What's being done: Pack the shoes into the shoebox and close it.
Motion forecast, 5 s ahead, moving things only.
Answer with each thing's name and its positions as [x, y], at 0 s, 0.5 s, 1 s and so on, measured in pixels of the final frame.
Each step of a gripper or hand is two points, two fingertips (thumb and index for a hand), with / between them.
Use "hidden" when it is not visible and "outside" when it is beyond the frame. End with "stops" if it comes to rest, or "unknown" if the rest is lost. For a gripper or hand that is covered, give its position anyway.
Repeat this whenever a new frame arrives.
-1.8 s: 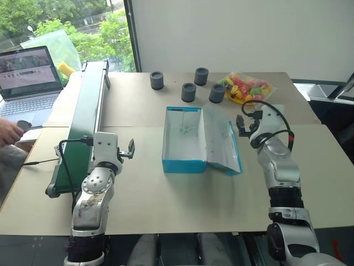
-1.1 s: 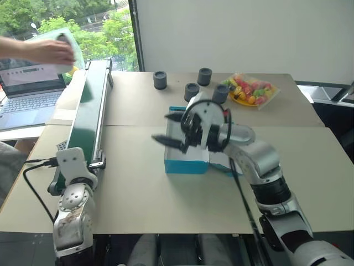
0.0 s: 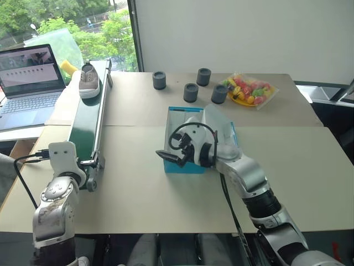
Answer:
grey sneaker with white sole: [89, 81] [85, 98] [82, 113] [79, 126] [80, 133] [78, 124] [121, 116] [160, 117] [161, 118] [171, 105] [188, 115]
left gripper: [64, 149]/[97, 151] [64, 149]/[97, 151] [62, 149]/[94, 151] [58, 148]/[90, 150] [64, 147]/[91, 149] [68, 142]/[93, 143] [109, 137]/[132, 139] [144, 140]/[166, 143] [143, 140]/[166, 144] [145, 139]/[168, 147] [153, 145]/[173, 160]
right gripper: [155, 152]/[171, 136] [155, 151]/[171, 135] [156, 149]/[172, 135] [157, 148]/[173, 133] [158, 147]/[174, 133] [160, 145]/[176, 132] [153, 128]/[162, 121] [152, 106]/[155, 108] [164, 109]/[166, 111] [177, 97]/[178, 100] [186, 104]/[187, 106]

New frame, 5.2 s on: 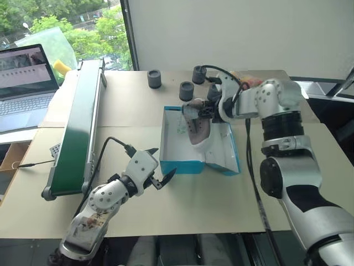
grey sneaker with white sole: [197, 124] [198, 134] [192, 136] stops
grey sneaker with white sole: hidden hidden hidden hidden [61, 58] [88, 67] [84, 82] [81, 98] [78, 111] [76, 123] [74, 134]
left gripper: [158, 149]/[176, 168] [159, 147]/[175, 169] [157, 144]/[175, 165] [92, 132]/[122, 131] [60, 145]/[92, 146] [58, 147]/[91, 147] [57, 148]/[90, 148] [56, 149]/[89, 149] [55, 150]/[88, 150] [56, 150]/[86, 151] [57, 150]/[84, 152]
right gripper: [189, 111]/[190, 114] [189, 119]/[190, 121] [187, 117]/[188, 120] [180, 70]/[182, 74] [160, 158]/[169, 138] [149, 154]/[160, 133] [149, 156]/[160, 134] [150, 158]/[160, 136] [150, 157]/[160, 135] [150, 152]/[162, 131] [151, 147]/[163, 127]
human hand: outside outside outside outside [53, 48]/[54, 54] [44, 49]/[52, 54] outside outside outside outside outside

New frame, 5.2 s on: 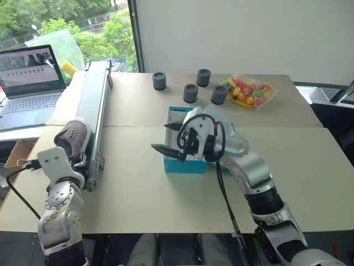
grey sneaker with white sole: [73, 139] [106, 120] [142, 114] [168, 109] [178, 117] [178, 133] [175, 139] [177, 139] [178, 139] [178, 139] [181, 138]
blue shoebox with hinged lid: [196, 141] [196, 141] [196, 141] [196, 141] [196, 141] [193, 140] [192, 138] [194, 138] [196, 138] [198, 136] [200, 131]
left gripper: [57, 150]/[84, 152] [90, 136]/[113, 139] [123, 131]/[146, 134] [146, 131]/[168, 136] [145, 135]/[168, 146] [143, 136]/[167, 147] [145, 136]/[169, 146] [145, 144]/[166, 159] [149, 154]/[167, 172] [153, 153]/[170, 173] [156, 152]/[172, 172]
right gripper: [151, 145]/[164, 125] [155, 127]/[166, 117] [158, 118]/[165, 113] [164, 111]/[168, 110] [176, 119]/[179, 117] [175, 137]/[176, 134] [167, 129]/[169, 126] [188, 129]/[188, 122] [199, 174]/[201, 170] [207, 172]/[210, 169] [217, 149]/[220, 146]

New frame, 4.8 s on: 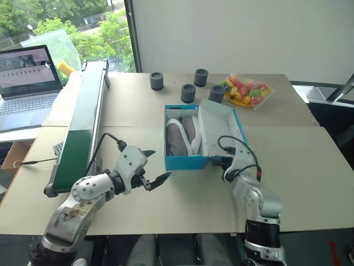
grey sneaker with white sole: [192, 134] [192, 127] [190, 121] [190, 121] [192, 121] [184, 120] [175, 118] [177, 114] [175, 114] [166, 123] [164, 123]
grey sneaker with white sole: [179, 139] [183, 136] [186, 132] [186, 132] [188, 132] [177, 129] [164, 125] [167, 121] [165, 121] [152, 127] [151, 127]
blue shoebox with hinged lid: [200, 135] [197, 129] [193, 125] [194, 125] [195, 125] [191, 121] [185, 115] [185, 113] [181, 115] [169, 126] [168, 126]
left gripper: [155, 152]/[171, 172] [156, 153]/[172, 173] [157, 154]/[173, 174] [155, 155]/[172, 175] [153, 155]/[170, 173] [152, 153]/[169, 172] [150, 151]/[168, 170] [149, 150]/[167, 167] stops
right gripper: [212, 163]/[215, 160] [214, 130]/[217, 127] [208, 99]/[211, 97] [219, 115]/[223, 114] [224, 139]/[227, 135] [213, 136]/[216, 133] [197, 129]/[200, 126] [203, 121]/[206, 118] [198, 125]/[202, 122] [177, 160]/[181, 158] [189, 148]/[192, 145]

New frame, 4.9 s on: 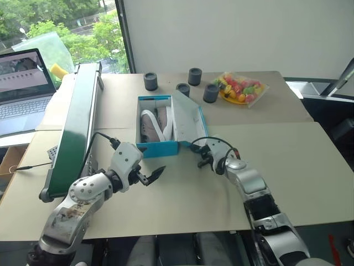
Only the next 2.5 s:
blue shoebox with hinged lid: [168, 126] [167, 125] [176, 120] [159, 116] [158, 124] [156, 126]
left gripper: [147, 148]/[166, 166] [147, 148]/[165, 165] [147, 148]/[165, 165] [145, 149]/[164, 166] [126, 150]/[148, 165] [110, 150]/[135, 161]
right gripper: [189, 147]/[192, 145] [187, 151]/[191, 145] [209, 137]/[213, 135] [176, 84]/[180, 81] [152, 112]/[156, 110] [151, 135]/[153, 130]

